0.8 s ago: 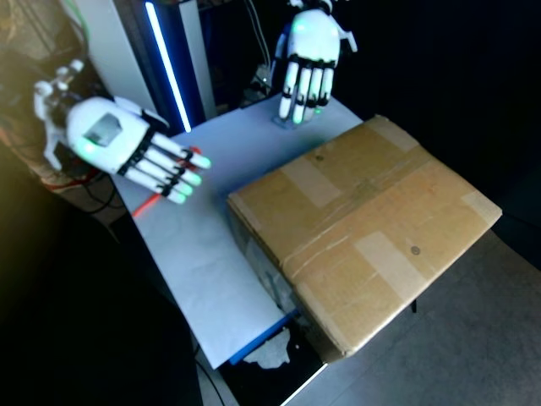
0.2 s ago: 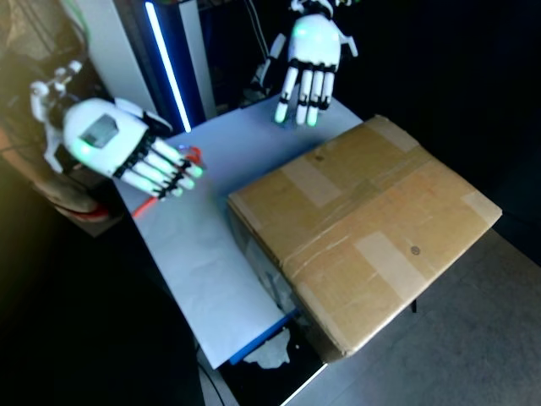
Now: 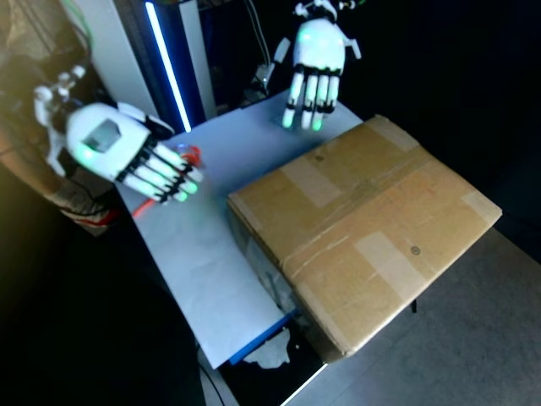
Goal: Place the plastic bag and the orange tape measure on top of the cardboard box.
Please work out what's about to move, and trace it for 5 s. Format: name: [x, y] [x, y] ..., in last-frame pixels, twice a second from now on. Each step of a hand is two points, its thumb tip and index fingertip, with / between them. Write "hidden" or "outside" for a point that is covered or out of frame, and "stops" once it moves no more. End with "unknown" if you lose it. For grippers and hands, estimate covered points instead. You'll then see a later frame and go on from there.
orange tape measure: [186, 162] [190, 162] [191, 162] [183, 157] [185, 153] [200, 130] [214, 108] [232, 101] [269, 113] [301, 119] [326, 152]
small plastic bag: [295, 113] [299, 118] [303, 120] [309, 117] [311, 113] [319, 96] [327, 79] [357, 56] [378, 63] [398, 74] [409, 100]
left robot hand: [172, 134]/[200, 178] [176, 143]/[206, 183] [179, 151]/[209, 185] [179, 154]/[202, 178] [181, 149]/[206, 173] [192, 123]/[221, 148] [203, 97]/[236, 122] [227, 87]/[248, 110] [264, 81]/[287, 120] [292, 95]/[322, 134] [316, 129]/[353, 167]
right robot hand: [261, 87]/[287, 126] [266, 96]/[288, 134] [274, 104]/[292, 137] [293, 112]/[299, 124] [295, 111]/[298, 123] [301, 93]/[303, 106] [307, 76]/[308, 89] [327, 49]/[333, 60] [351, 58]/[358, 63] [369, 78]/[378, 72] [374, 107]/[384, 104]

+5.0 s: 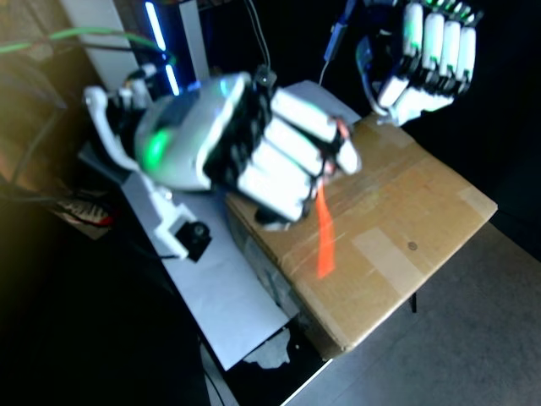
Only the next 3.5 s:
orange tape measure: [326, 152] [337, 202] [346, 198] [353, 195] stops
small plastic bag: [409, 100] [401, 134] [395, 142] [390, 150] [385, 152] stops
left robot hand: [316, 129]/[353, 167] [331, 184]/[355, 225] [336, 179]/[363, 218] [339, 173]/[367, 210] [338, 157]/[361, 197] [336, 127]/[355, 173] outside outside
right robot hand: [374, 107]/[384, 104] [370, 142]/[378, 151] [367, 147]/[375, 158] [358, 151]/[376, 164] [335, 144]/[396, 163] [331, 120]/[410, 126] outside outside

